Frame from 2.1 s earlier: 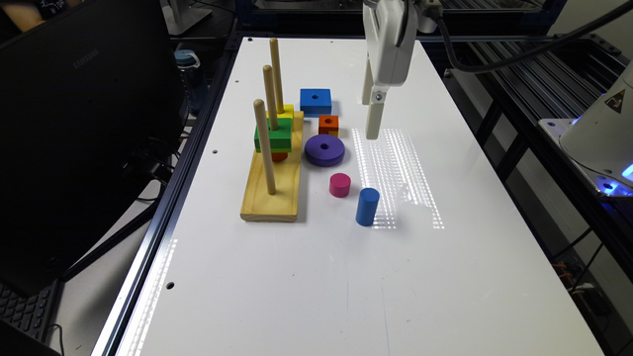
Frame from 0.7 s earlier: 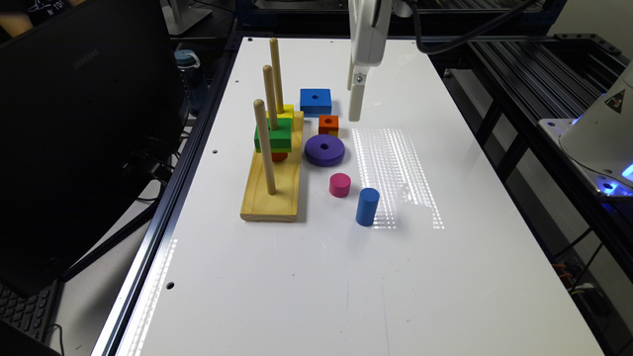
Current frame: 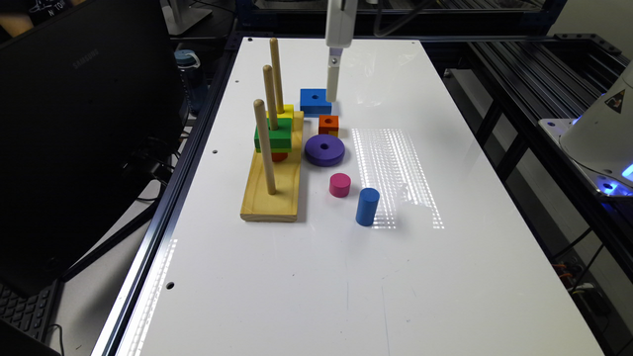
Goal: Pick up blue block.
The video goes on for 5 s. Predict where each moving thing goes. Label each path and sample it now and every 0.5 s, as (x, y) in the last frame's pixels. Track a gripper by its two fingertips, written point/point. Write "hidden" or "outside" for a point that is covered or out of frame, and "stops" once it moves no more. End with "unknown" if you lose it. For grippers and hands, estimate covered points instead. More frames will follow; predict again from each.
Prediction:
white robot gripper: (330, 100)/(329, 72) (328, 92)/(328, 65) (327, 83)/(327, 57) (325, 80)/(325, 54) (325, 78)/(325, 52) (326, 77)/(325, 52) (323, 84)/(322, 58) (320, 86)/(320, 60) (318, 95)/(318, 68) (317, 99)/(317, 72) (316, 103)/(316, 76)

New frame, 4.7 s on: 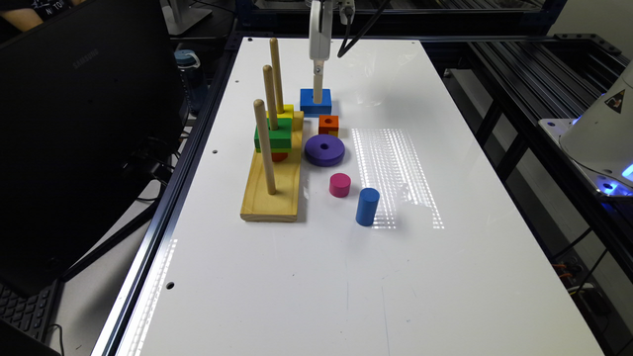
white robot gripper: (318, 102)/(318, 75) (315, 104)/(315, 77) (313, 107)/(314, 80) (312, 112)/(313, 85) (312, 118)/(313, 91) (312, 120)/(313, 95) stops

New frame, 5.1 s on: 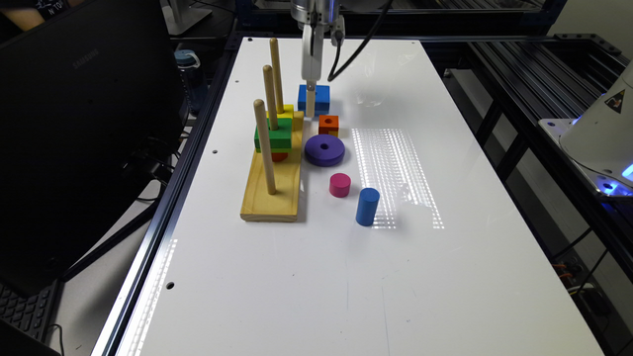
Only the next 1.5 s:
blue square block with hole: (314, 99) (315, 88) (316, 70) (316, 51)
white robot gripper: (310, 116)/(311, 96) (311, 105)/(312, 85) (312, 87)/(313, 68) (313, 68)/(314, 50)

